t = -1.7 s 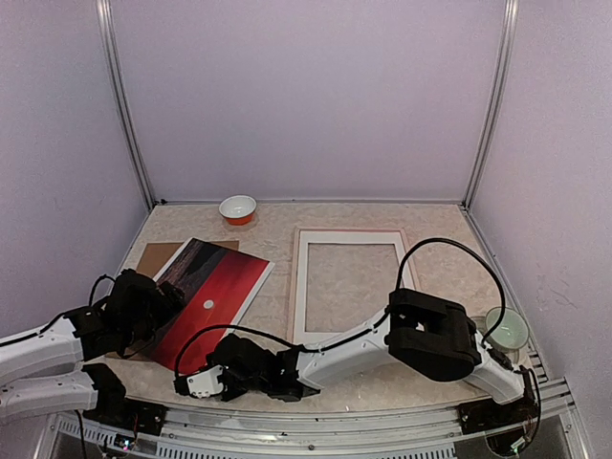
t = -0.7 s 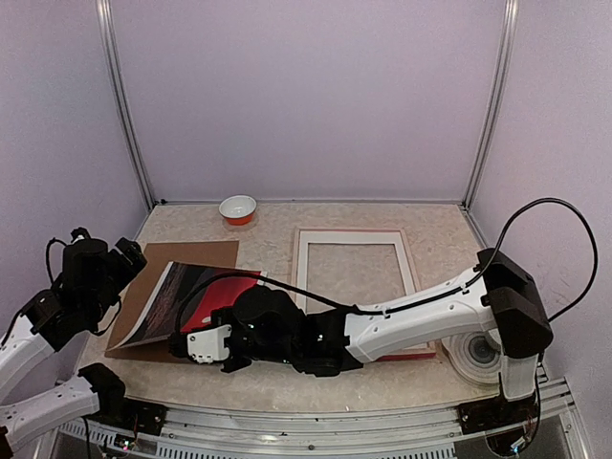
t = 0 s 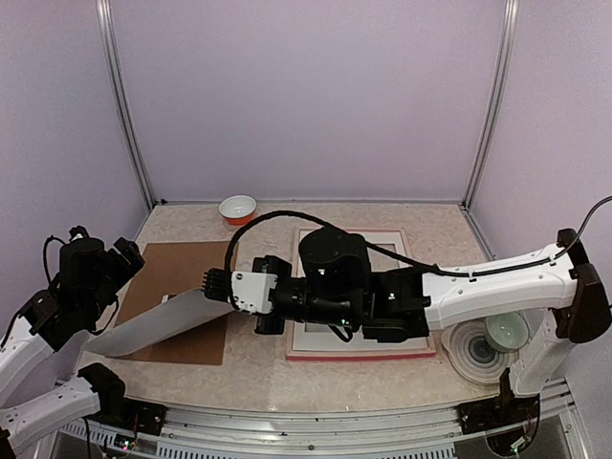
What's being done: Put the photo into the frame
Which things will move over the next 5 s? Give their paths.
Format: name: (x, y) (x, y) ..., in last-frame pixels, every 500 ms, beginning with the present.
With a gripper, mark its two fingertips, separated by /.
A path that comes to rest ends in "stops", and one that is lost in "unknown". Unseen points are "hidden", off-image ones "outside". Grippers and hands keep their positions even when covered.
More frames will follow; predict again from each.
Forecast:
red and black photo with white back: (179, 316) (190, 302) (213, 296) (241, 293) (287, 292) (338, 293) (337, 303) (331, 304) (329, 296) (316, 314) (314, 317)
robot's left gripper: (108, 272)/(135, 245) (109, 273)/(135, 246) (112, 275)/(138, 250) (114, 275)/(141, 249) (117, 275)/(144, 249) (118, 276)/(144, 251) (119, 277)/(145, 252) (121, 281)/(147, 256) (126, 282)/(153, 258) (129, 284)/(155, 260) (130, 286)/(156, 263)
robot's right gripper: (218, 288)/(218, 288) (253, 253)/(253, 253) (315, 215)/(315, 215) (345, 199)/(345, 199) (352, 198)/(352, 198) (389, 218)/(389, 218) (373, 232)/(373, 232) (366, 233)/(366, 233) (366, 229)/(366, 229) (356, 248)/(373, 238) (400, 249)/(421, 248)

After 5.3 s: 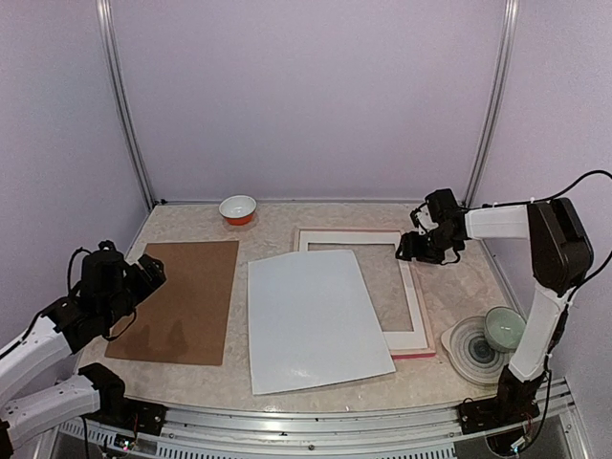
red and black photo with white back: (314, 317) (314, 317) (314, 317) (308, 317) (297, 319) stops
pink-edged wooden picture frame: (355, 290) (355, 290) (355, 290) (350, 290) (333, 290) (327, 291) stops
robot's left gripper: (135, 287)/(161, 264) (162, 295)/(191, 278) (182, 299)/(211, 285) (204, 306)/(234, 296) (211, 310)/(240, 300) (210, 314)/(239, 304) (216, 315)/(244, 305) (225, 322)/(254, 315) (230, 322)/(259, 316) stops
robot's right gripper: (397, 255)/(417, 258) (384, 255)/(401, 261) (396, 253)/(415, 259) (392, 263)/(410, 269) (373, 263)/(390, 268) (371, 261)/(390, 266) (355, 263)/(371, 265) (350, 302)/(366, 306) (347, 307)/(362, 313) (344, 311)/(357, 319) (340, 308)/(350, 317)

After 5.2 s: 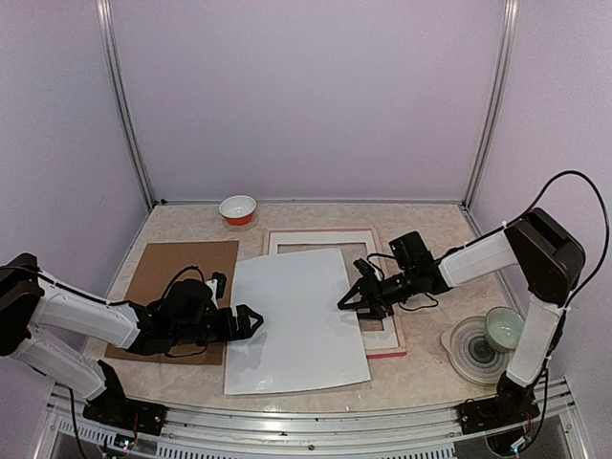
red and black photo with white back: (293, 318) (292, 320) (292, 319) (293, 318) (298, 313) (305, 306) (308, 299) (311, 296) (313, 292) (317, 287) (318, 287)
robot's left gripper: (233, 325)/(262, 319) (233, 325)/(262, 320) (233, 324)/(262, 319) (227, 312)/(256, 306) (209, 297)/(238, 289) (203, 296)/(233, 288) (201, 296)/(230, 287) (191, 293)/(221, 285) stops
robot's right gripper: (339, 307)/(348, 315) (338, 310)/(342, 316) (337, 310)/(337, 311) (340, 308)/(340, 308) (348, 304)/(348, 304) (352, 299)/(352, 299) (354, 292)/(354, 292) (357, 292)/(357, 292) (359, 288)/(359, 288) (362, 283)/(362, 283) (364, 283)/(364, 283)

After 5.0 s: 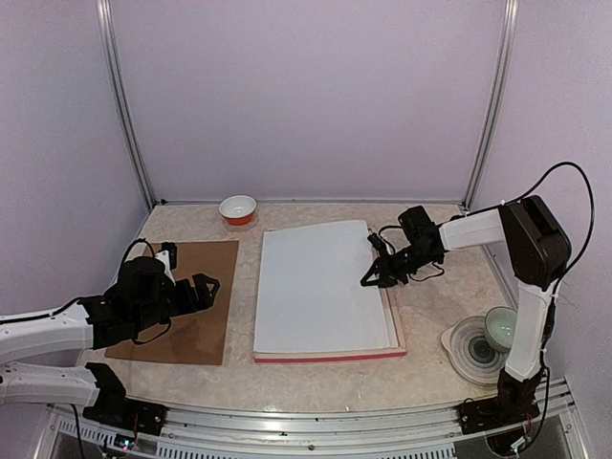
robot's left gripper: (187, 291)/(217, 283) (187, 292)/(218, 284) (187, 292)/(217, 284) (187, 293)/(218, 285) (188, 293)/(218, 285) (190, 295)/(220, 287) (190, 295)/(220, 287) (190, 295)/(220, 287) (190, 295)/(220, 287) (175, 298)/(204, 284) (154, 296)/(182, 277)
robot's right gripper: (364, 283)/(364, 283) (366, 285)/(366, 285) (368, 287)/(368, 287) (371, 287)/(371, 287) (371, 286)/(371, 286) (369, 284)/(373, 286) (370, 282)/(377, 283) (379, 276)/(388, 277) (376, 276)/(384, 276) (350, 280)/(377, 273) (356, 219)/(388, 210)

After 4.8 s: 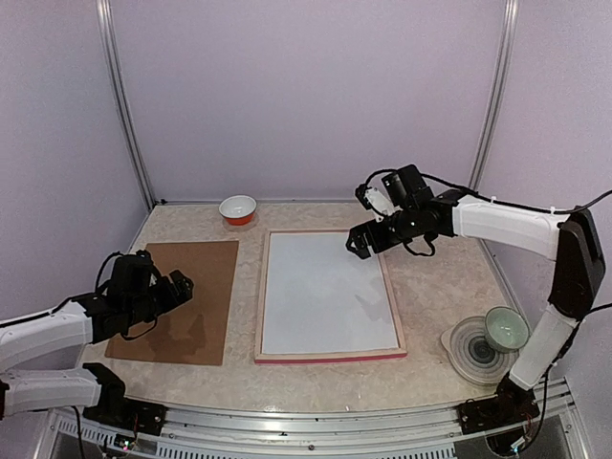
brown backing board: (178, 300) (178, 300) (178, 300) (178, 300) (178, 300) (185, 299) (192, 299) stops
robot's left gripper: (162, 299)/(191, 282) (127, 287)/(151, 262) (110, 289)/(132, 263) (111, 285)/(135, 262) (117, 299)/(139, 276) (128, 301)/(151, 278) (135, 306)/(159, 283) (137, 302)/(160, 278) (138, 300)/(162, 277) (128, 300)/(153, 278) (134, 305)/(160, 283)
robot's right gripper: (348, 246)/(379, 234) (346, 214)/(378, 210) (280, 231)/(313, 229) (229, 253)/(260, 251) (224, 279)/(254, 279) (221, 281)/(251, 287) (223, 283)/(254, 292) (225, 282)/(257, 292) (232, 284)/(265, 293) (227, 286)/(259, 296) (224, 286)/(256, 296)

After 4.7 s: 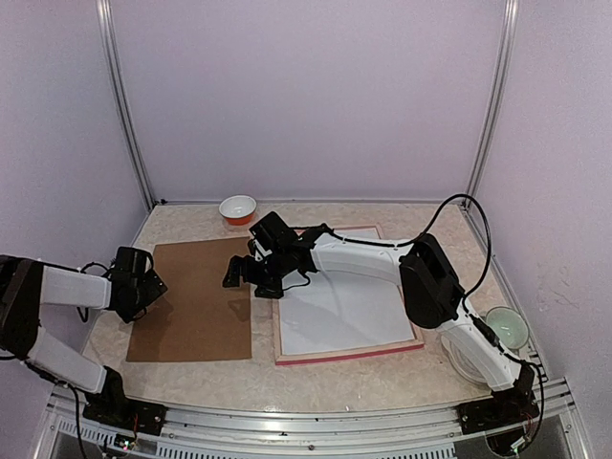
brown backing board: (195, 299) (197, 299) (201, 298) (203, 297) (205, 297) (217, 298) (232, 298) (240, 297) (243, 296) (242, 293) (240, 279)
robot's left gripper: (131, 306)/(156, 285) (137, 304)/(162, 282) (143, 302)/(168, 281) (144, 303)/(170, 283) (144, 306)/(170, 285) (154, 308)/(181, 288) (173, 305)/(201, 287) (179, 305)/(207, 286) (182, 304)/(209, 285) (183, 303)/(210, 284) (188, 303)/(215, 284)
robot's right gripper: (225, 286)/(256, 296) (225, 286)/(256, 296) (226, 286)/(258, 296) (231, 279)/(257, 293) (233, 278)/(257, 292) (245, 274)/(269, 289) (266, 274)/(290, 290) (274, 275)/(298, 291) (275, 279)/(300, 294) (274, 273)/(298, 288) (266, 240)/(286, 254)

